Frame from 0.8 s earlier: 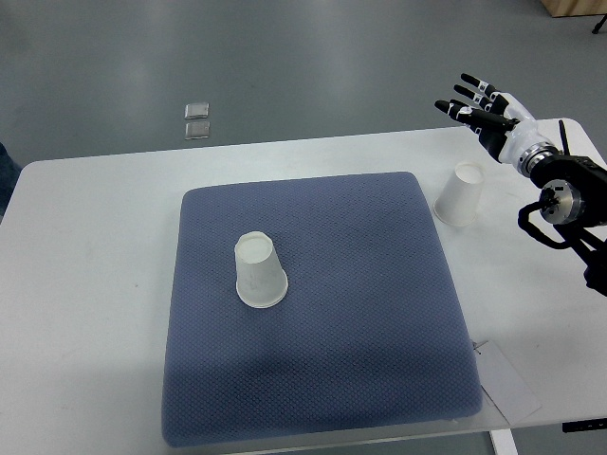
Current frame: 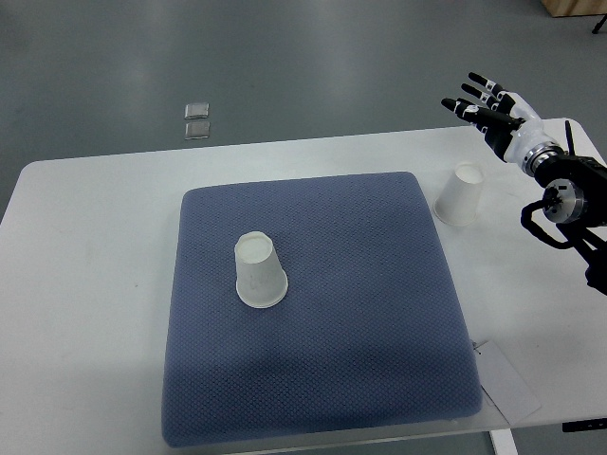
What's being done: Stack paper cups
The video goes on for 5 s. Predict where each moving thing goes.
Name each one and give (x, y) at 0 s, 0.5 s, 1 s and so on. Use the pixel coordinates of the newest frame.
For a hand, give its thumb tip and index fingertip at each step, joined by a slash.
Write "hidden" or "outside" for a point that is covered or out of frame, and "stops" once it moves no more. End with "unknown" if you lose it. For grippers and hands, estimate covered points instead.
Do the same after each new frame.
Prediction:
white paper cup: (459, 194) (459, 194) (459, 194) (459, 194) (459, 194) (459, 194) (459, 194) (460, 195) (465, 188) (442, 124) (347, 123)
five-fingered robot hand: (456, 111)/(443, 101) (468, 103)/(452, 92) (463, 103)/(448, 96) (444, 143)/(430, 91) (458, 189)/(427, 134) (468, 200)/(435, 148) (475, 203)/(444, 153) (468, 202)/(441, 165) (469, 191)/(451, 166) (448, 127)/(430, 103) (358, 125)/(329, 103)

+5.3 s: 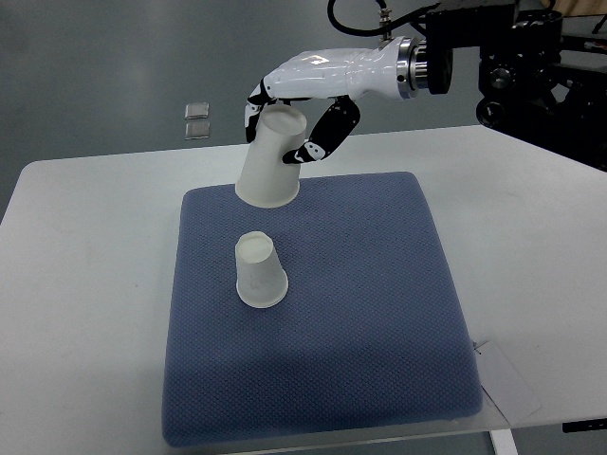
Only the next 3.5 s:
white paper cup: (271, 157) (254, 186) (238, 215) (240, 225) (246, 230) (251, 243) (256, 258) (259, 266)
five-fingered robot hand: (284, 159)/(249, 139) (265, 188)/(230, 171) (247, 216)/(210, 203) (249, 226)/(212, 214) (257, 232)/(219, 220) (298, 195)/(280, 171) (348, 146)/(353, 108) (377, 118)/(397, 71)

